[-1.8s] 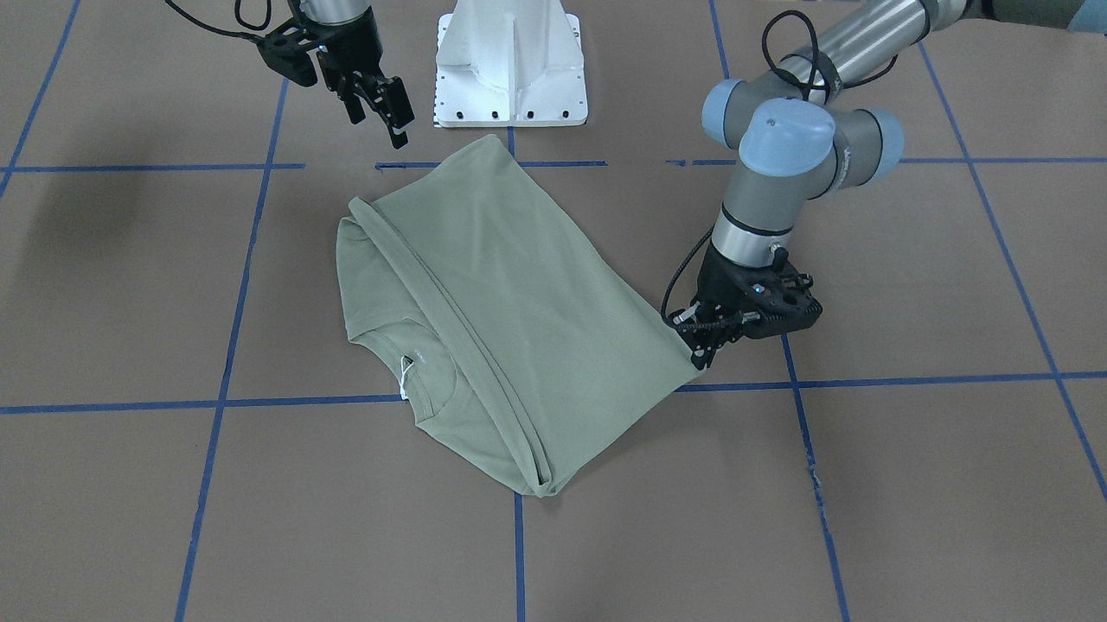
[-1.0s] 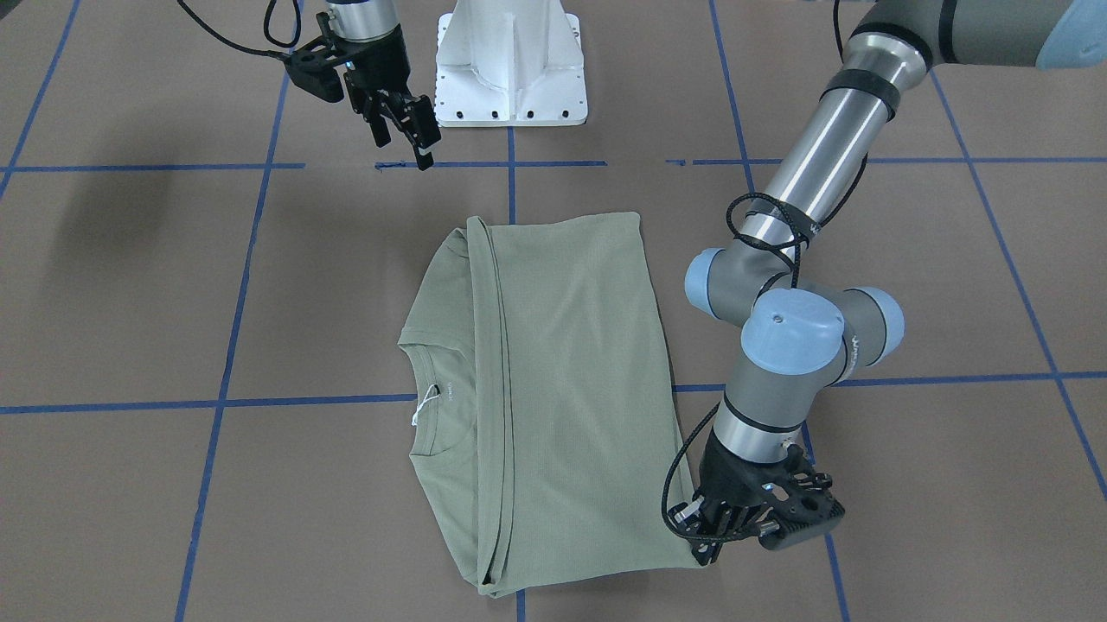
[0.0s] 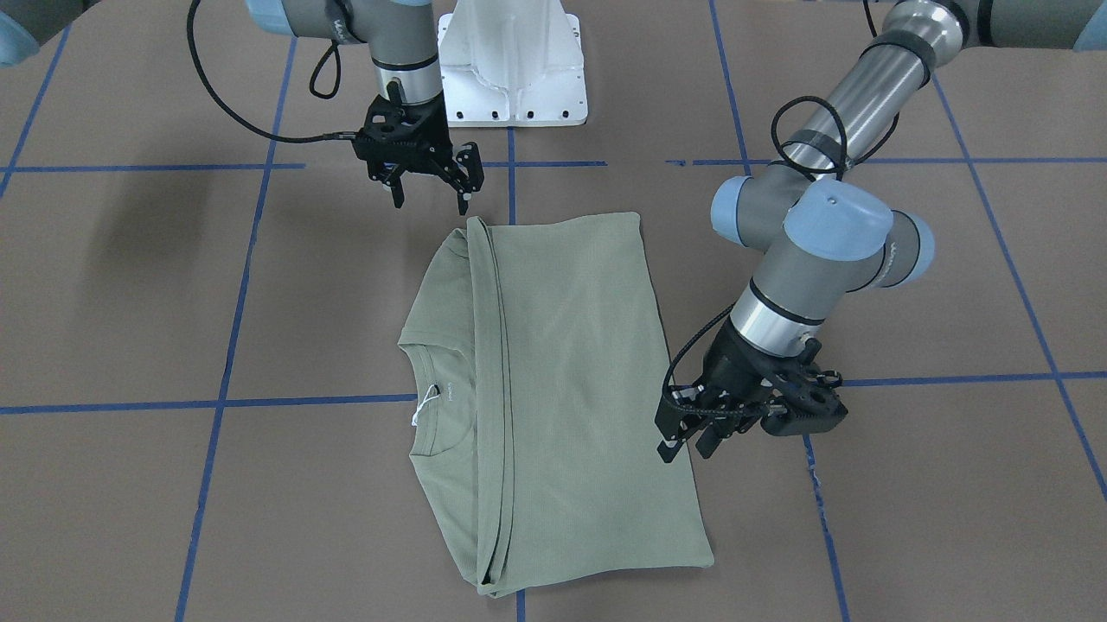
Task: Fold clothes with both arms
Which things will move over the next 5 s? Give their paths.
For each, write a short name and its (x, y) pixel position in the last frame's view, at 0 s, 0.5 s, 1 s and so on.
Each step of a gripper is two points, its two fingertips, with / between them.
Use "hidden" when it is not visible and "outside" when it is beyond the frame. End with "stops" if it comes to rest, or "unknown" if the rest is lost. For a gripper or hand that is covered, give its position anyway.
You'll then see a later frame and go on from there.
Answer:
robot's left gripper: (707, 432)/(672, 434) (709, 424)/(674, 427) (711, 423)/(676, 426) (713, 421)/(679, 425) (710, 419)/(676, 423) (713, 412)/(679, 416) (725, 398)/(692, 400) (725, 397)/(692, 399) (724, 395)/(691, 397) (721, 392)/(688, 394) (727, 367)/(695, 366)
robot's right gripper: (487, 229)/(428, 232) (504, 251)/(476, 256) (497, 252)/(494, 253) (483, 252)/(483, 252) (436, 243)/(436, 243) (461, 242)/(449, 246) (501, 241)/(449, 254) (494, 243)/(441, 255) (453, 247)/(398, 260) (403, 236)/(346, 251) (471, 266)/(414, 280)

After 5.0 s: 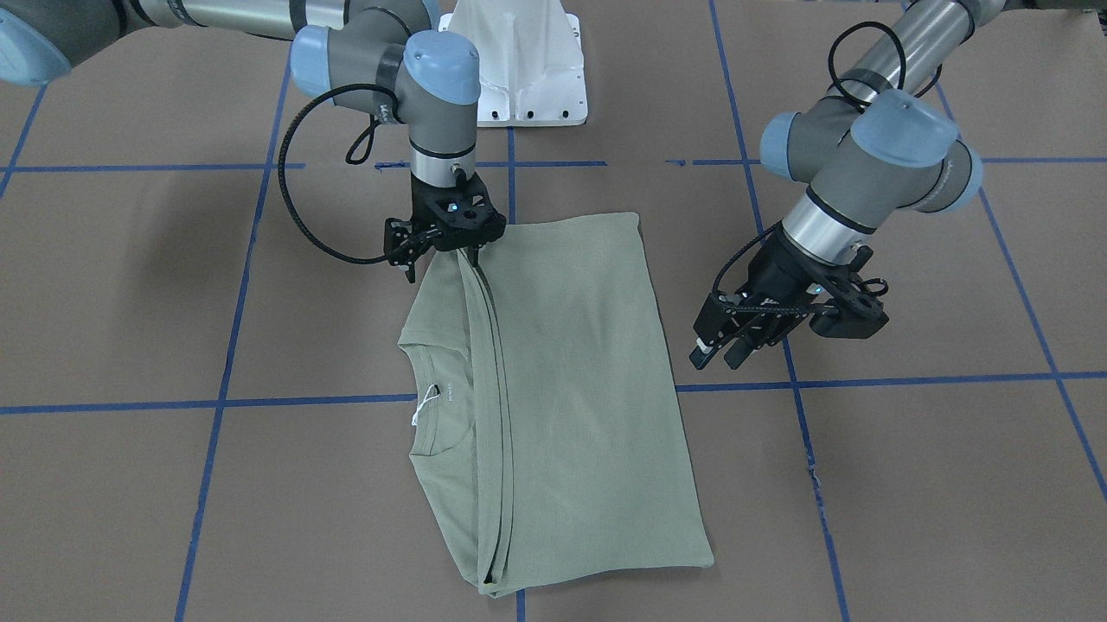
robot's left gripper: (727, 368)/(695, 368) (730, 358)/(699, 357) (730, 357)/(698, 356) (730, 353)/(698, 352) (726, 348)/(694, 345) (723, 342)/(691, 339) (727, 326)/(695, 322) (728, 323)/(697, 319) (728, 323)/(697, 319) (726, 316)/(695, 310) (727, 312)/(696, 306)
robot's right gripper: (469, 265)/(412, 280) (489, 282)/(433, 295) (486, 288)/(431, 300) (481, 288)/(426, 300) (432, 298)/(374, 312) (404, 286)/(343, 304) (488, 329)/(426, 343) (494, 381)/(432, 391) (442, 429)/(376, 442) (441, 419)/(372, 431) (484, 323)/(422, 318)

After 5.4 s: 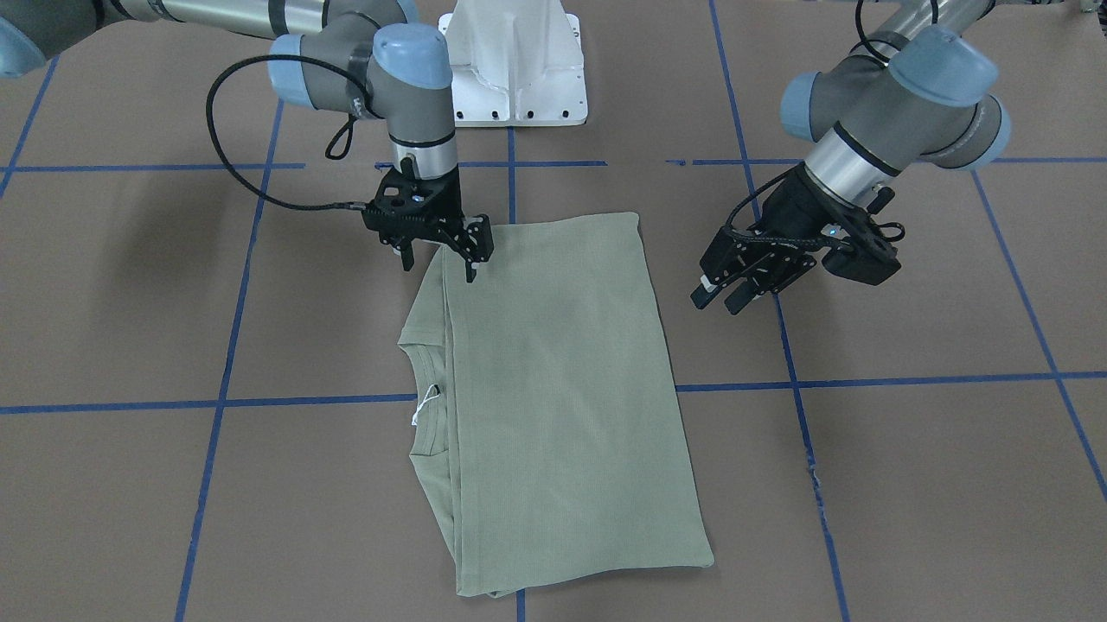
olive green T-shirt: (553, 397) (553, 397) (553, 397) (553, 396) (552, 395) (551, 394) (539, 378) (528, 363) stops
robot's left gripper: (728, 312)/(696, 307) (728, 313)/(697, 307) (728, 312)/(697, 307) (728, 312)/(697, 306) (730, 312)/(699, 306) (707, 282)/(679, 281) (637, 205)/(612, 207) (633, 193)/(608, 197) (629, 186)/(605, 191) (630, 192)/(607, 197) (627, 201)/(603, 205)
robot's right gripper: (463, 260)/(410, 245) (462, 251)/(423, 234) (457, 262)/(425, 247) (455, 264)/(431, 253) (446, 258)/(445, 257) (450, 239)/(448, 238) (429, 213)/(428, 212) stops

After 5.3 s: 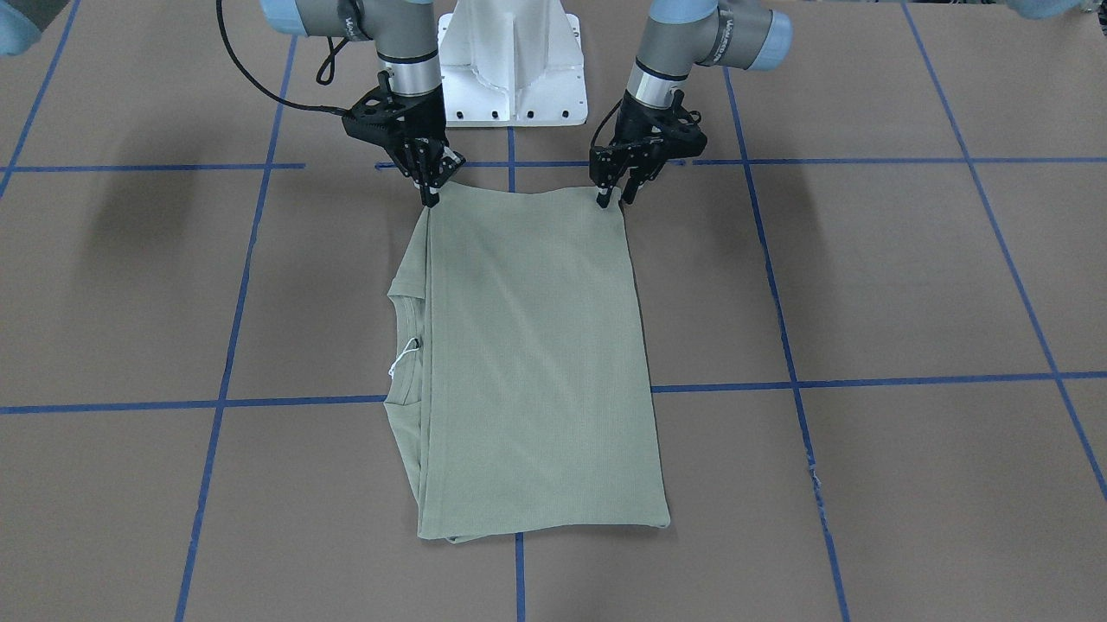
olive green T-shirt: (528, 363) (528, 363) (522, 336) (516, 305) (513, 291) (514, 302) (516, 333) (518, 351) stops
robot's left gripper: (626, 204)/(602, 207) (606, 203)/(601, 204) (603, 194)/(603, 194) (591, 139)/(590, 139) (592, 106)/(591, 106) (610, 197)/(609, 197) (621, 289)/(621, 289) (631, 357)/(630, 358) (680, 442)/(663, 447) (737, 416)/(682, 422) (855, 329)/(794, 317)
robot's right gripper: (432, 206)/(431, 205) (434, 203)/(433, 203) (433, 200)/(431, 199) (431, 153)/(429, 153) (406, 139)/(405, 139) (406, 235)/(405, 234) (423, 322)/(421, 321) (422, 374)/(420, 373) (399, 467)/(361, 458) (337, 469)/(270, 458) (152, 422)/(83, 419)

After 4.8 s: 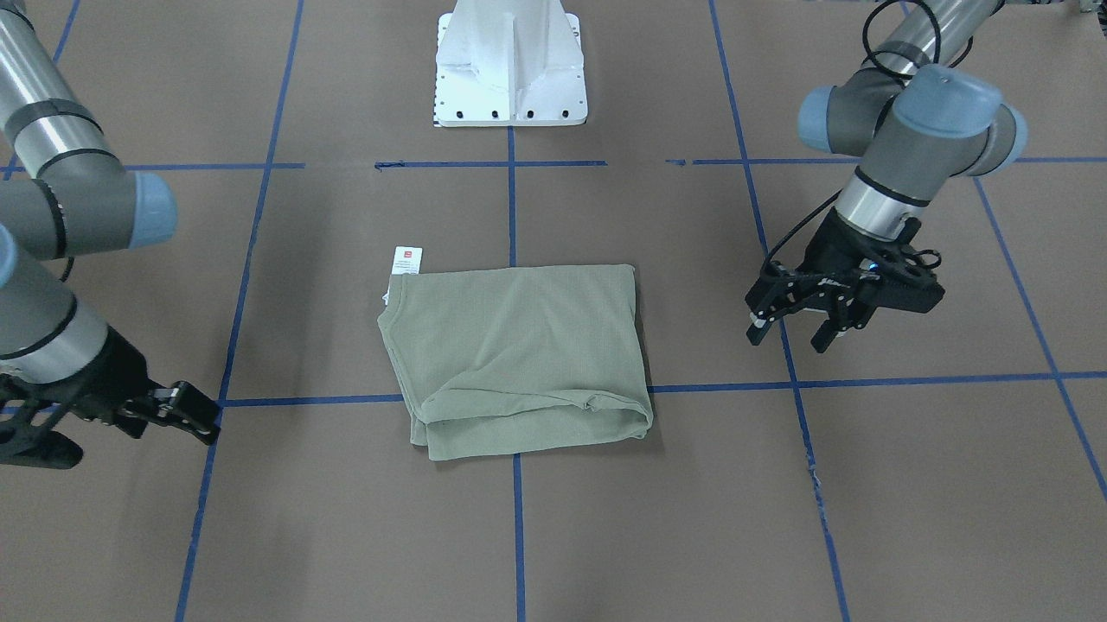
robot's left gripper: (811, 353)/(752, 346) (986, 288)/(918, 271) outside/(1072, 228) outside outside outside outside outside outside outside outside
robot's right gripper: (217, 439)/(150, 433) (17, 379)/outside outside outside outside outside outside outside outside outside outside

